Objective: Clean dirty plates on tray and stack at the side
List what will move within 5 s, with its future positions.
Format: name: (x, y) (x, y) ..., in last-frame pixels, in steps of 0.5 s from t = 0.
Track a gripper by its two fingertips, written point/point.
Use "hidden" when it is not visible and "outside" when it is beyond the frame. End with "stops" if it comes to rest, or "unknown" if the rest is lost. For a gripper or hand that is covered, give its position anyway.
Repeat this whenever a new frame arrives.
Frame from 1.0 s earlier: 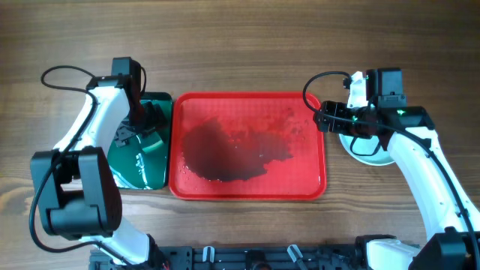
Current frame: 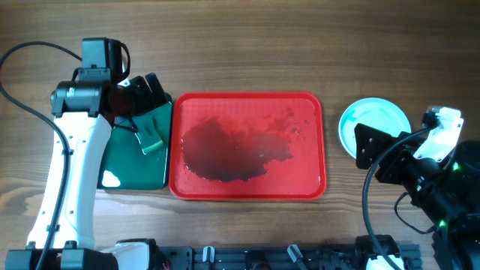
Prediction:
robot's left gripper: (124, 111)/(161, 94) (125, 111)/(161, 94) (125, 112)/(161, 94) (125, 112)/(161, 94) (125, 112)/(161, 94) (102, 88)/(144, 73) (119, 125)/(160, 124) (134, 139)/(175, 144) stops
robot's right gripper: (358, 126)/(399, 134) (353, 114)/(398, 112) (331, 141)/(369, 134) stops

